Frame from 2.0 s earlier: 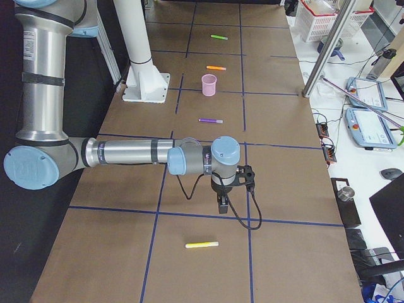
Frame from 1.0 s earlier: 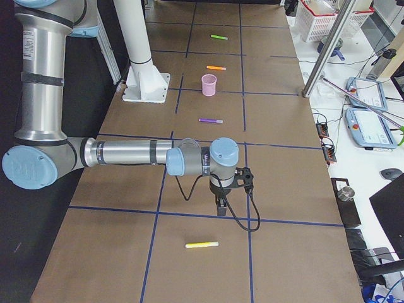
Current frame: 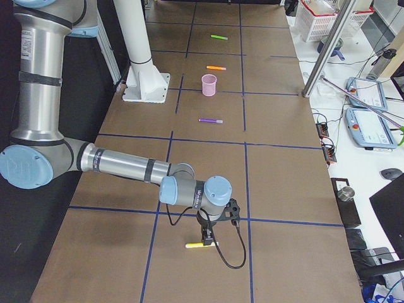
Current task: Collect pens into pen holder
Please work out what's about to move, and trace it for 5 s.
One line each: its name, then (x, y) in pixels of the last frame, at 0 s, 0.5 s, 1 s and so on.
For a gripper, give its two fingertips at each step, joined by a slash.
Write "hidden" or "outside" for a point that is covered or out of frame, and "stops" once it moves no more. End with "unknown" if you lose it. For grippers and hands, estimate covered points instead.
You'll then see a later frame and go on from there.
robot's left gripper: (231, 0)/(229, 6) (232, 12)/(229, 18) (229, 30)/(225, 35) (227, 34)/(223, 39) stops
robot's right gripper: (201, 218)/(204, 240) (200, 227)/(202, 249) (201, 227)/(203, 250) (201, 227)/(203, 250) (201, 227)/(203, 250) (200, 228)/(203, 250) (199, 235)/(201, 258) (201, 239)/(203, 262) (206, 235)/(209, 257) stops

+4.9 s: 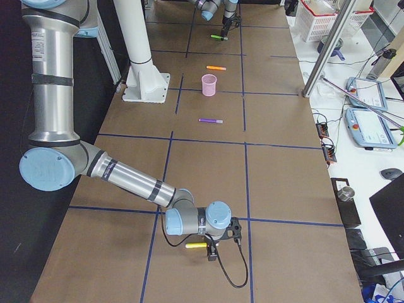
green pen: (219, 37) (219, 37) (219, 37) (224, 36) (231, 34) (238, 32) (236, 42) (226, 60) (219, 69) (213, 74) (209, 77)
robot's left gripper: (225, 36)/(222, 41) (225, 37)/(222, 41) (224, 40)/(223, 41) (225, 39)/(224, 40) (232, 34)/(231, 35) (246, 31)/(244, 31) (246, 41)/(245, 41) (234, 57)/(233, 58) (227, 65)/(226, 65) (219, 72)/(218, 72) (215, 76)/(213, 76)

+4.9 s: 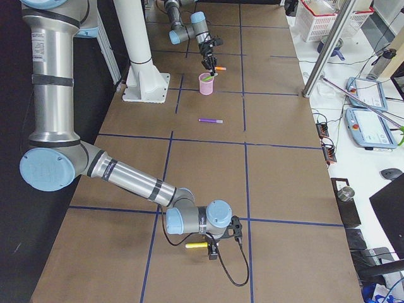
yellow pen: (202, 245) (202, 245) (202, 245) (202, 245) (202, 245) (202, 245) (202, 246) (215, 230) (228, 206) (232, 156) (234, 111)
robot's left gripper: (215, 76)/(214, 76) (216, 76)/(213, 77) (220, 71)/(212, 74) (228, 64)/(222, 68) (231, 56)/(227, 60) (231, 53)/(227, 58) (231, 51)/(228, 56) (230, 49)/(226, 54) (224, 54)/(220, 60) (222, 58)/(219, 65) (224, 62)/(220, 69)
robot's right gripper: (208, 232)/(210, 253) (208, 231)/(210, 253) (208, 231)/(210, 253) (207, 232)/(210, 254) (207, 232)/(209, 254) (206, 237)/(208, 252) (206, 242)/(207, 247) (217, 232)/(218, 237) (236, 196)/(237, 199) (242, 143)/(243, 146) (237, 102)/(238, 105)

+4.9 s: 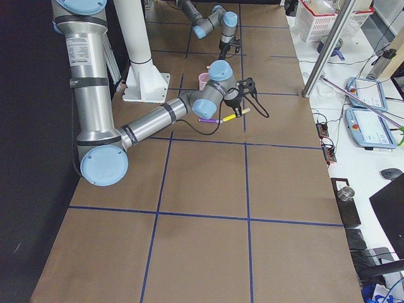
yellow pen: (236, 115) (223, 93) (215, 76) (216, 74) (217, 71) (217, 70) (211, 71) (208, 74) (207, 79) stops
robot's right gripper: (239, 107)/(240, 110) (228, 85)/(229, 88) (216, 72)/(217, 75) (209, 66)/(210, 68) (215, 64)/(215, 66) (220, 67)/(221, 69) (214, 69)/(215, 71) (209, 72)/(210, 74) (208, 68)/(211, 77) (217, 67)/(220, 78) (227, 73)/(230, 84)

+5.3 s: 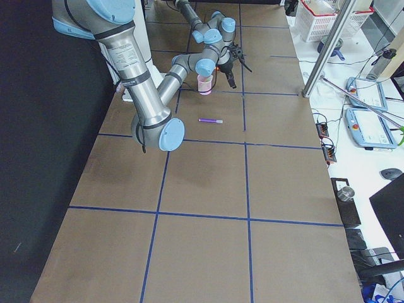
orange pen: (216, 68) (222, 61) (228, 55) (231, 52) (228, 56) (225, 60) (221, 64) (217, 68) (212, 72) hidden hidden
robot's left gripper: (220, 69)/(220, 71) (223, 68)/(222, 69) (233, 56)/(232, 58) (239, 47)/(239, 48) (240, 48)/(239, 49) (233, 57)/(233, 57) (227, 63)/(226, 63) (223, 67)/(222, 68) (218, 71)/(217, 71) (215, 73)/(214, 73) (216, 69)/(211, 72)
robot's right gripper: (231, 75)/(234, 87) (234, 87)/(238, 99) (231, 101)/(234, 112) (226, 109)/(228, 120) (220, 108)/(220, 119) (217, 111)/(216, 122) (215, 113)/(214, 124) stops

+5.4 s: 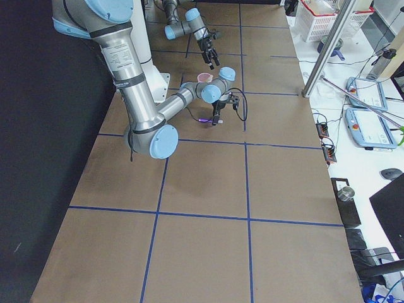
purple pen: (211, 121) (211, 121) (211, 121) (212, 118) (217, 111) (221, 104) (226, 91) (229, 77) (224, 71) (219, 64) (217, 61)
robot's left gripper: (218, 66)/(213, 70) (221, 62)/(217, 66) (223, 60)/(219, 64) (226, 57)/(222, 61) (231, 49)/(228, 54) (235, 34)/(232, 40) (240, 17)/(236, 23) (240, 4)/(236, 9) (234, 0)/(229, 5) stops
robot's right gripper: (214, 114)/(213, 125) (214, 113)/(214, 124) (214, 117)/(214, 124) (215, 119)/(215, 121) (219, 115)/(219, 117) (225, 104)/(225, 106) (231, 89)/(231, 91) (233, 76)/(234, 79) (230, 64)/(230, 66) (221, 58)/(222, 60) (215, 62)/(215, 63)

